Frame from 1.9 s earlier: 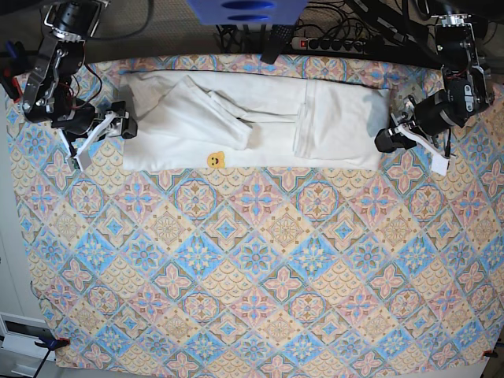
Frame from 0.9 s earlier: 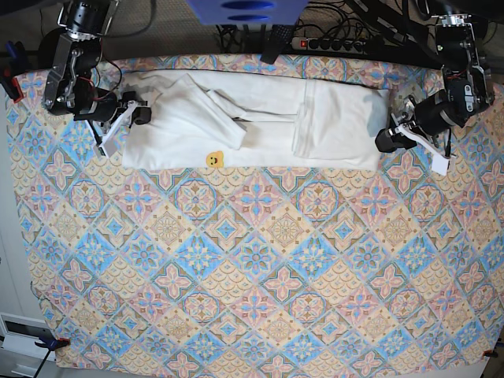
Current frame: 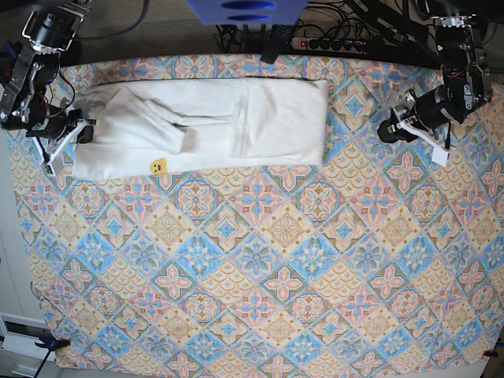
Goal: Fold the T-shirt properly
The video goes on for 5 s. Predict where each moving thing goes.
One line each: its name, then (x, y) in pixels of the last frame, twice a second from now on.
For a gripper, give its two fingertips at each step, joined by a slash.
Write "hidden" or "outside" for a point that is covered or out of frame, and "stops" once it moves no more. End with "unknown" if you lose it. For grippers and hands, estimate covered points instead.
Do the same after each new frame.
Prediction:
white T-shirt: (203, 127) (223, 127) (247, 127) (255, 129) stops
robot's left gripper: (387, 132)/(378, 135) (376, 130)/(365, 132) (358, 127)/(348, 127) (331, 144)/(321, 145) (327, 146)/(317, 147) (328, 139)/(318, 140) (328, 99)/(317, 97) (315, 102)/(304, 101) (313, 102)/(302, 99) (295, 109)/(285, 107) (286, 106)/(284, 106)
robot's right gripper: (93, 127)/(91, 127) (153, 140)/(151, 141) (227, 116)/(225, 117) (260, 142)/(258, 145) (270, 122)/(266, 133) (234, 137)/(226, 153) (204, 136)/(195, 150) (203, 131)/(194, 145) (203, 131)/(194, 145) (202, 131)/(194, 145) (198, 135)/(188, 148)

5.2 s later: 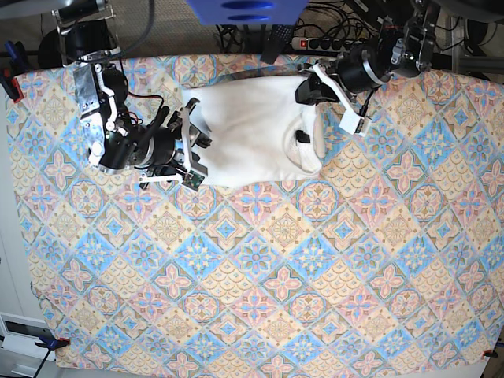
white T-shirt: (255, 130) (258, 123) (264, 115) (274, 116) (276, 116) (277, 116) (265, 128) (245, 147) (232, 155) (230, 156) (220, 163)
robot's left gripper: (299, 95)/(297, 94) (286, 71)/(285, 70) (311, 72)/(309, 72) (361, 98)/(343, 97) (379, 98)/(360, 96) (322, 72)/(321, 72) (326, 106)/(325, 106) (293, 162)/(292, 162) (278, 199)/(277, 199) (355, 180)/(354, 180) (351, 157)/(350, 157)
robot's right gripper: (198, 135)/(189, 148) (198, 135)/(189, 149) (198, 135)/(189, 148) (199, 134)/(190, 148) (213, 136)/(204, 150) (223, 145)/(221, 149) (219, 149)/(217, 152) (195, 143)/(192, 147) (204, 110)/(201, 113) (249, 129)/(247, 133) (251, 116)/(250, 120)

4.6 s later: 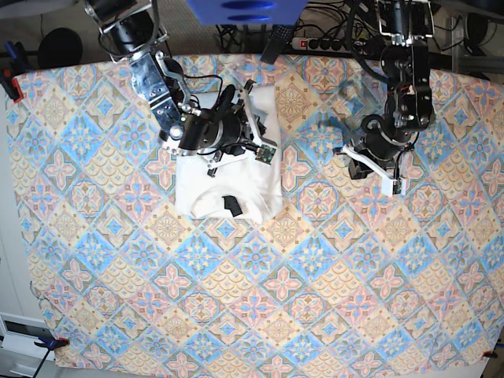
white T-shirt: (230, 156) (218, 165) (206, 173) (190, 185) (175, 189) (172, 190) (172, 190) (160, 189) (129, 186) (111, 185) (111, 185)
robot's left gripper: (352, 173)/(351, 173) (350, 158)/(349, 158) (350, 157)/(349, 157) (349, 154)/(348, 154) (347, 149)/(346, 149) (345, 143)/(344, 143) (346, 145)/(345, 145) (353, 146)/(352, 146) (363, 140)/(362, 140) stops
robot's right gripper: (251, 125)/(250, 129) (253, 113)/(252, 116) (231, 129)/(229, 132) (194, 145)/(191, 148) (202, 164)/(200, 167) (227, 193)/(225, 195) (241, 181)/(239, 183) (210, 191)/(208, 193) (172, 195)/(170, 197) (152, 196)/(150, 197) (142, 208)/(139, 209)

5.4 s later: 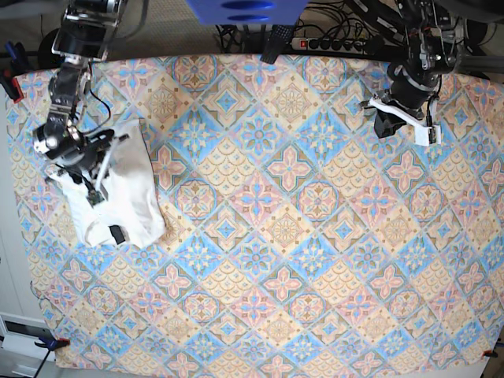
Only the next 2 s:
robot's left gripper: (374, 132)/(373, 132) (413, 88)/(412, 88) (408, 31)/(407, 31) (369, 1)/(368, 1) outside
robot's right gripper: (106, 173)/(103, 175) (67, 87)/(66, 87) (75, 11)/(75, 11) outside outside

